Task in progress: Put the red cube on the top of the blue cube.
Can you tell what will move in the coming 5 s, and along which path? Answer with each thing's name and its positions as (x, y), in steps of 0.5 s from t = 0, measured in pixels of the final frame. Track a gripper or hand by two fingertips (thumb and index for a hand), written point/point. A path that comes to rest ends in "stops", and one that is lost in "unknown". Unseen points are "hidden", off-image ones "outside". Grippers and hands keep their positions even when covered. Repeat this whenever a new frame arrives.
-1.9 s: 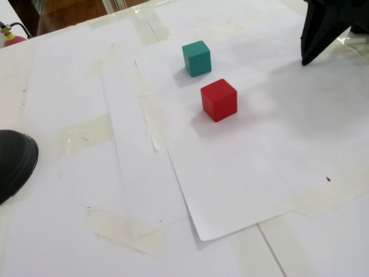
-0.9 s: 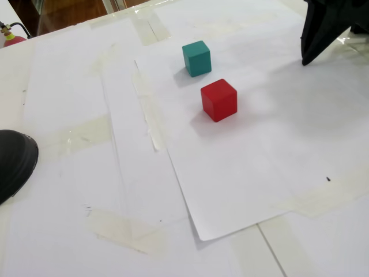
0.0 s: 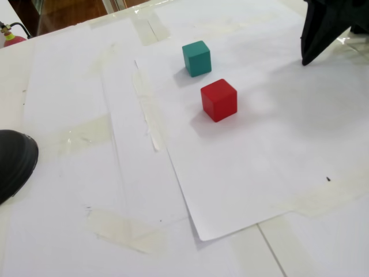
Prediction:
gripper: (304, 64)/(304, 64) (313, 48)/(313, 48) (300, 8)/(300, 8) (256, 25)/(256, 25) (231, 67)/(230, 66) (230, 75)/(211, 60) (239, 93)/(213, 72) (230, 105)/(207, 84) (231, 119)/(211, 100) (228, 126)/(212, 110) (227, 125)/(217, 115)

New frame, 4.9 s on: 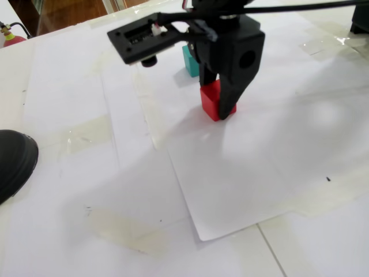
red cube: (218, 100) (242, 87) (225, 55) (209, 24) (194, 12) (193, 20) (192, 32) (195, 38) stops
gripper: (227, 125)/(217, 115) (245, 104)/(234, 95) (235, 62)/(223, 55) (215, 35)/(204, 28) (199, 21)/(190, 14) (196, 28)/(188, 22) (197, 44)/(190, 38) (204, 60)/(195, 50) (206, 57)/(190, 40) (207, 52)/(186, 32) (196, 24)/(177, 4)

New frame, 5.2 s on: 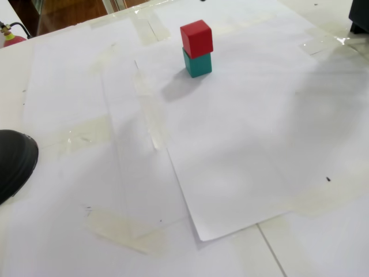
red cube: (197, 39) (197, 39) (197, 39) (197, 39) (197, 39) (197, 39) (200, 46) (220, 85) (239, 124) (247, 140) (232, 109)
human hand: outside outside outside outside outside outside (238, 39)/(168, 42) (289, 90)/(212, 88) (339, 140)/(255, 133) (323, 160)/(227, 168) (335, 132)/(239, 122)
gripper: (202, 2)/outside outside outside (264, 29)/(264, 29) (270, 58)/(270, 58) (271, 58)/(271, 58) (275, 60)/(275, 60) (275, 60)/(275, 60) (276, 59)/(275, 59) (276, 59)/(276, 59) (273, 56)/(273, 56)

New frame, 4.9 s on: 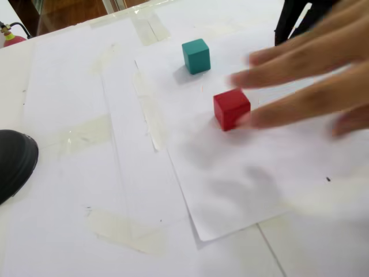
gripper: (273, 57)/(273, 57) (276, 58)/(276, 58) (298, 27)/(298, 27) outside (257, 31)/(257, 31) (255, 53)/(234, 39) (253, 100)/(222, 76) (253, 127)/(227, 103) (254, 130)/(229, 107) (253, 125)/(229, 103) (246, 133)/(226, 112)

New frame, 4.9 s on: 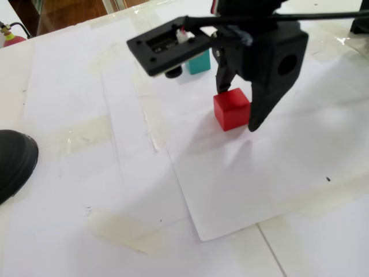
red cube: (232, 109) (232, 111) (230, 95) (229, 78) (227, 61) (211, 21) (198, 8) (189, 11) (189, 20) (193, 26) (195, 30)
gripper: (247, 131)/(226, 110) (238, 131)/(225, 117) (238, 132)/(227, 120) (241, 113)/(230, 102) (232, 79)/(220, 69) (215, 35)/(205, 27) (200, 24)/(191, 16) (193, 28)/(185, 21) (193, 35)/(186, 27) (197, 40)/(190, 33) (201, 48)/(194, 40)

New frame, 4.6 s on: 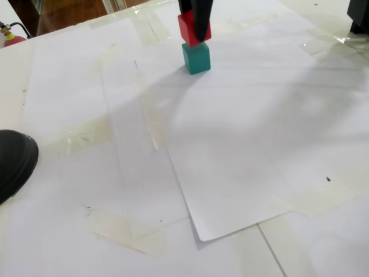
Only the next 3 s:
gripper: (198, 43)/(191, 35) (202, 50)/(195, 43) (197, 52)/(191, 44) (199, 54)/(188, 40) (201, 56)/(183, 37) (204, 54)/(185, 33) outside

